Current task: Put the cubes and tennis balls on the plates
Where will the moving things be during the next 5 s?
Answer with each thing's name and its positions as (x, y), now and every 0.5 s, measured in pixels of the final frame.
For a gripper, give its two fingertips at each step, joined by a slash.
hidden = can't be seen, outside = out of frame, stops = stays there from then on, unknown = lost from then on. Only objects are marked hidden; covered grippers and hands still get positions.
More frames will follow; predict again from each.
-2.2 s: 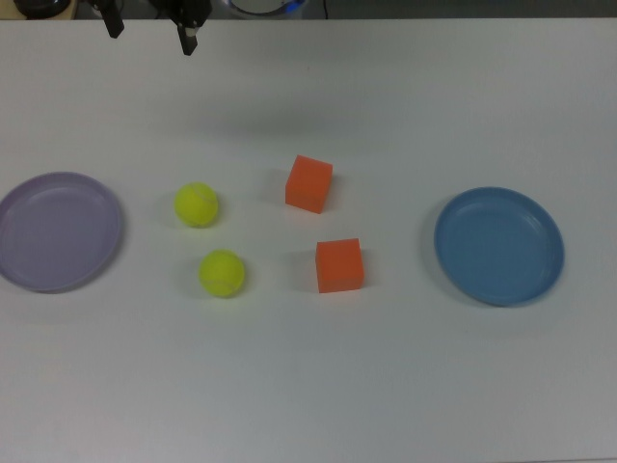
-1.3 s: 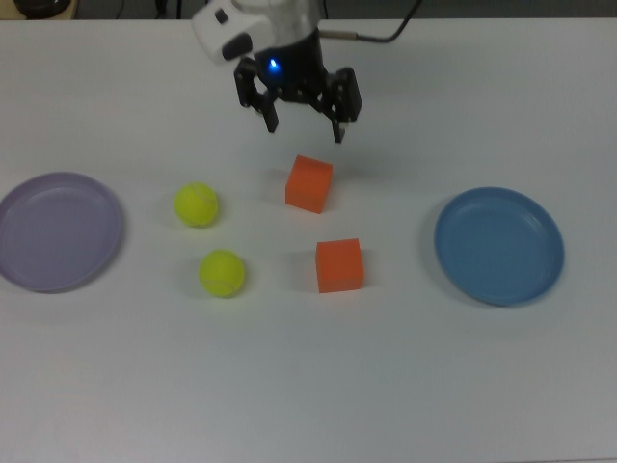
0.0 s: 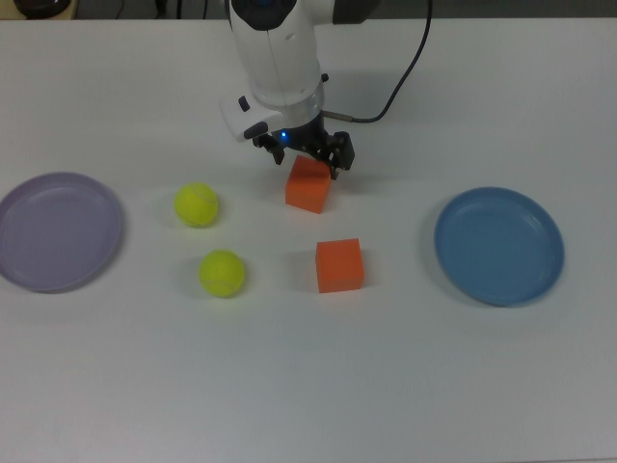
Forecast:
orange cube: (308, 184) (308, 184) (310, 187) (347, 183) (437, 180) (477, 199) (505, 222) (507, 242) stops
gripper: (283, 162)/(334, 175) (280, 173)/(330, 187) (285, 186)/(330, 199) (326, 189)/(362, 195) (424, 181)/(465, 183) (465, 228)/(507, 231) (486, 224)/(527, 227) (476, 228)/(536, 233) (454, 236)/(521, 239) (350, 244)/(413, 241) (303, 242)/(366, 240)

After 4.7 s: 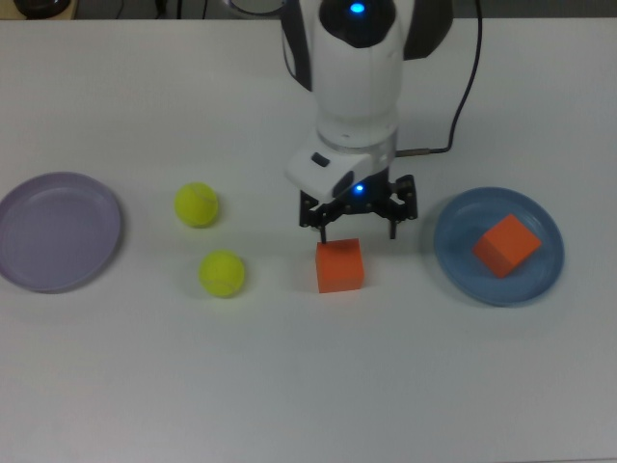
orange cube: (339, 265) (339, 265) (339, 265) (341, 265) (352, 266) (392, 253) (491, 214) (514, 215) (515, 222) stops
gripper: (327, 240)/(389, 236) (304, 244)/(366, 241) (304, 251)/(362, 249) (309, 257)/(366, 254) (327, 269)/(379, 265) (357, 263)/(399, 259) (484, 213)/(528, 205) (493, 217)/(536, 208) (490, 226)/(541, 217) (485, 194)/(557, 187) (315, 138)/(384, 150)

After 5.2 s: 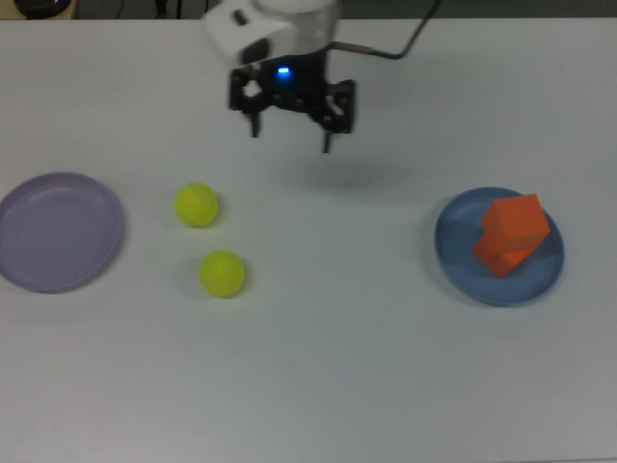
yellow tennis ball: (197, 205) (197, 205) (197, 205) (194, 204) (186, 204) (172, 202) (93, 194) (60, 218) (57, 230) stops
gripper: (258, 134)/(323, 148) (189, 143)/(247, 155) (166, 166)/(219, 178) (158, 183)/(209, 196) (163, 195)/(210, 207) (172, 201)/(208, 210) (81, 189)/(114, 205) (42, 214)/(70, 233) (26, 215)/(65, 242) (107, 235)/(154, 256) (201, 254)/(253, 269)

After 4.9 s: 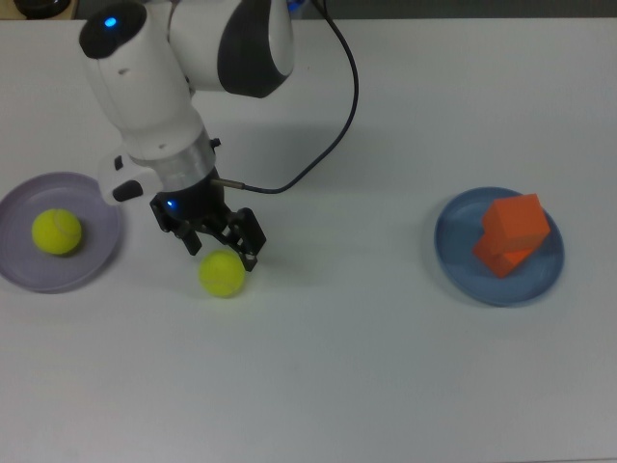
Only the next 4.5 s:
yellow tennis ball: (57, 231) (57, 231) (57, 231) (57, 231) (57, 231) (53, 228) (45, 211) (64, 199) (69, 195) (72, 193)
yellow tennis ball: (222, 273) (222, 273) (221, 273) (214, 273) (167, 264) (52, 229) (5, 210) (24, 225) (36, 248) (40, 265)
gripper: (199, 253)/(250, 268) (200, 255)/(250, 270) (201, 255)/(249, 271) (200, 277)/(239, 291) (165, 272)/(199, 286) (39, 230)/(64, 252) outside/(14, 233) (21, 225)/(43, 246) (30, 175)/(73, 199) (117, 89)/(180, 101)

